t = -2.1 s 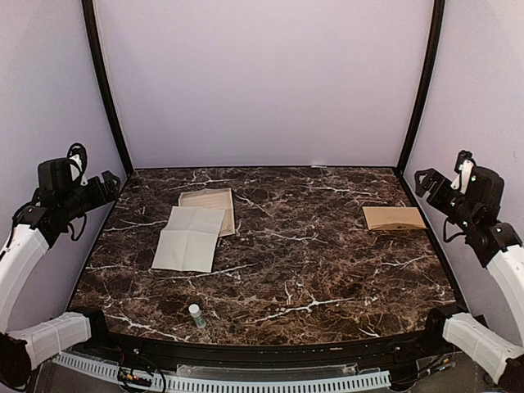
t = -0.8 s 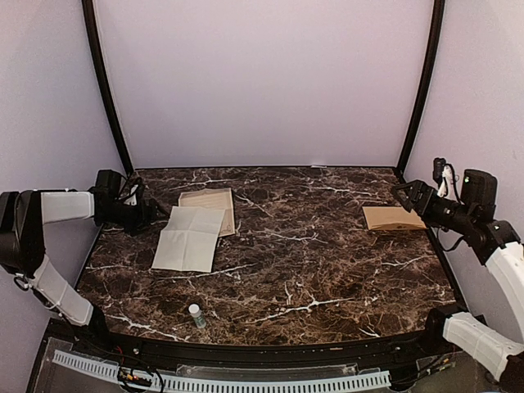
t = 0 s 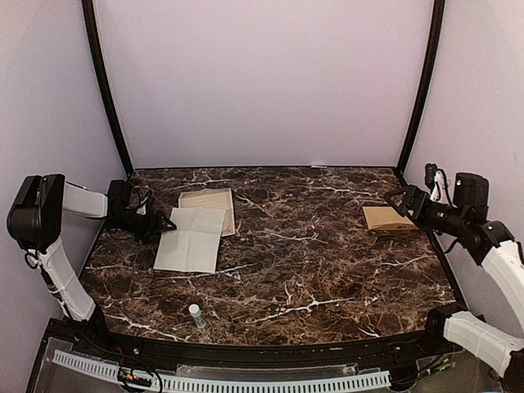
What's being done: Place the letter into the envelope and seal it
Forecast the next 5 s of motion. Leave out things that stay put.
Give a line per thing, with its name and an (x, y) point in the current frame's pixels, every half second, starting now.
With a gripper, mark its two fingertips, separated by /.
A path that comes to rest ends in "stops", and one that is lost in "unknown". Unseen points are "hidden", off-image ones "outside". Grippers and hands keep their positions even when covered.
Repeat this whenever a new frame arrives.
white creased letter: (191, 239) (193, 239) (196, 240) (193, 233) (185, 217) (212, 200) (252, 197) (275, 194) (283, 198) (291, 221) (289, 255)
robot's left gripper: (165, 237)/(175, 228) (170, 240)/(176, 232) (171, 238)/(175, 234) (171, 232)/(171, 232) (170, 199)/(170, 199) (192, 180)/(192, 180) (239, 178)/(239, 178) (245, 172)/(245, 172) (243, 170)/(243, 170) (200, 175)/(213, 167) (220, 207)/(237, 215)
robot's right gripper: (385, 196)/(403, 209) (383, 197)/(401, 210) (382, 198)/(400, 210) (380, 199)/(398, 211) (366, 199)/(384, 211) (350, 198)/(366, 210) (315, 211)/(321, 220) (315, 208)/(310, 212) (320, 204)/(320, 205) (323, 210)/(323, 210) (305, 245)/(305, 245)

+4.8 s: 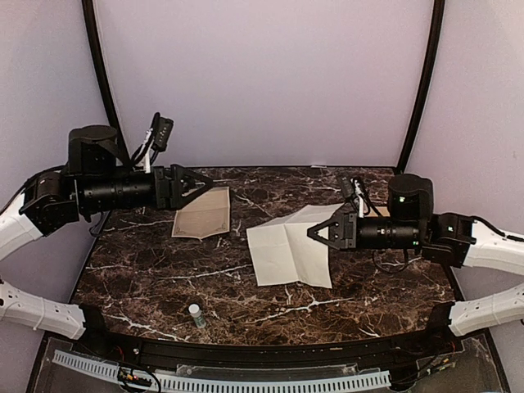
white creased letter: (292, 244) (283, 274) (277, 278) (272, 283) (269, 290) (268, 296) (269, 294) (270, 276) (276, 232) (283, 207) (286, 205)
robot's left gripper: (196, 184)/(213, 184) (243, 230)/(257, 248) (256, 249)/(265, 263) (256, 258)/(263, 270) (255, 263)/(260, 274) (255, 270)/(258, 278) (258, 279)/(258, 279) (249, 256)/(249, 257) (247, 207)/(247, 207) (248, 193)/(248, 193) (255, 197)/(255, 197)
robot's right gripper: (308, 233)/(309, 233) (299, 260)/(299, 260) (291, 265)/(291, 265) (287, 270)/(287, 270) (285, 272)/(285, 272) (285, 271)/(285, 271) (285, 271)/(286, 270) (317, 230)/(327, 225) (312, 234)/(321, 231) (309, 222)/(310, 222) (315, 214)/(312, 214)

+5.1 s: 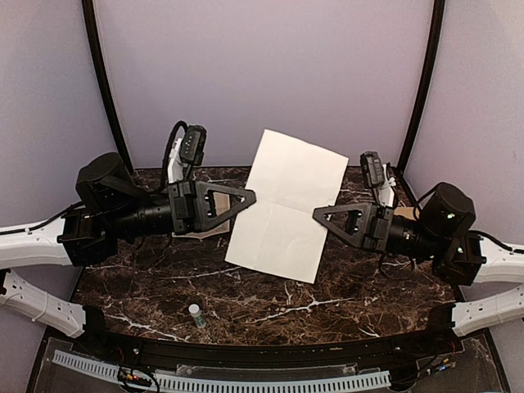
white creased letter: (287, 206) (291, 204) (294, 206) (291, 213) (290, 214) (279, 229) (277, 252) (276, 265) (268, 281) stops
robot's left gripper: (255, 197)/(255, 196) (257, 208)/(258, 207) (260, 220)/(260, 220) (264, 224)/(266, 224) (264, 222)/(264, 222) (254, 236)/(254, 236) (251, 252)/(251, 253) (254, 258)/(254, 258) (255, 259)/(255, 259) (255, 259)/(255, 259) (251, 250)/(251, 257)
robot's right gripper: (315, 213)/(313, 213) (321, 208)/(320, 208) (321, 211)/(321, 211) (318, 217)/(318, 217) (316, 217)/(315, 216) (339, 183)/(342, 186) (315, 188)/(327, 190) (290, 237)/(294, 231) (265, 273)/(268, 267) (265, 268)/(266, 265) (270, 262)/(271, 262)

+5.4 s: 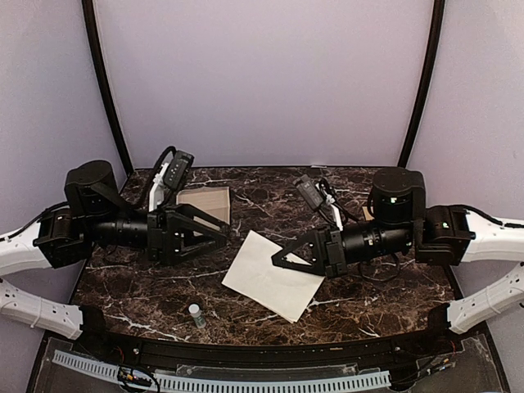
white creased letter: (274, 276) (271, 281) (269, 283) (269, 284) (267, 282) (260, 276) (256, 271) (255, 271) (259, 266) (265, 256) (265, 253)
robot's left gripper: (229, 228)/(226, 239) (254, 246)/(253, 252) (256, 249)/(256, 251) (256, 251)/(256, 251) (253, 248)/(253, 248) (245, 242)/(245, 242) (239, 236)/(239, 236) (239, 237)/(239, 237) (238, 240)/(239, 246) (238, 256)/(239, 259) (237, 258)/(237, 258)
robot's right gripper: (273, 261)/(273, 261) (269, 266)/(269, 266) (268, 268)/(268, 268) (266, 265)/(267, 263) (270, 263)/(274, 258) (278, 258)/(278, 258) (286, 262)/(288, 260) (291, 258)/(291, 258) (291, 254)/(291, 254) (300, 245)/(300, 245) (300, 246)/(300, 246)

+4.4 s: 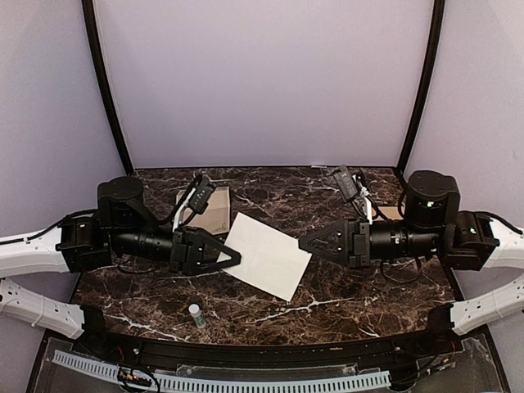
white creased letter: (265, 256) (265, 257) (266, 240) (265, 226) (262, 214) (271, 214) (280, 224) (266, 272) (258, 285) stops
robot's left gripper: (238, 255)/(239, 259) (237, 257)/(237, 258) (238, 247)/(238, 248) (237, 216)/(237, 216) (236, 220)/(236, 220) (238, 226)/(239, 226) (216, 230)/(232, 229) (227, 232)/(243, 240) (248, 263)/(256, 274) (252, 269)/(256, 276) (253, 272)/(257, 277)
robot's right gripper: (300, 243)/(300, 243) (299, 246)/(300, 246) (301, 245)/(304, 242) (291, 246)/(296, 243) (286, 234)/(289, 233) (289, 230)/(289, 230) (303, 237)/(304, 237) (294, 281)/(294, 281) (281, 291)/(281, 291) stops

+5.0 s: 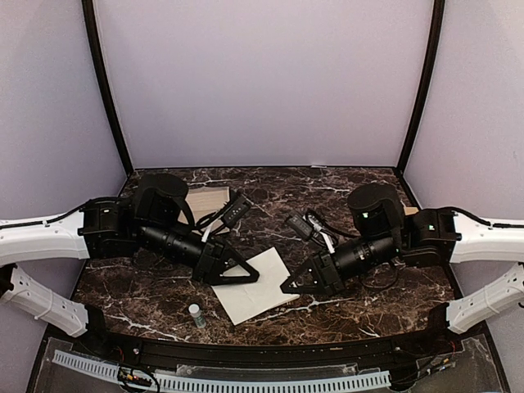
white creased letter: (255, 286) (255, 291) (255, 295) (231, 264) (205, 228) (181, 196) (178, 194) (175, 192) (172, 189) stops
robot's left gripper: (254, 272)/(257, 277) (254, 273)/(258, 279) (256, 277)/(259, 280) (257, 276)/(257, 276) (224, 222)/(224, 222) (176, 184)/(176, 184) (172, 181)/(172, 181) (169, 180)/(169, 180) (165, 177)/(165, 177) stops
robot's right gripper: (282, 289)/(283, 289) (282, 291)/(282, 291) (283, 297)/(283, 297) (283, 296)/(289, 290) (311, 239)/(336, 237) (354, 223)/(382, 237) (384, 220)/(405, 238) (394, 221)/(409, 235) (398, 207)/(413, 222) (397, 217)/(411, 230) (401, 225)/(403, 227)

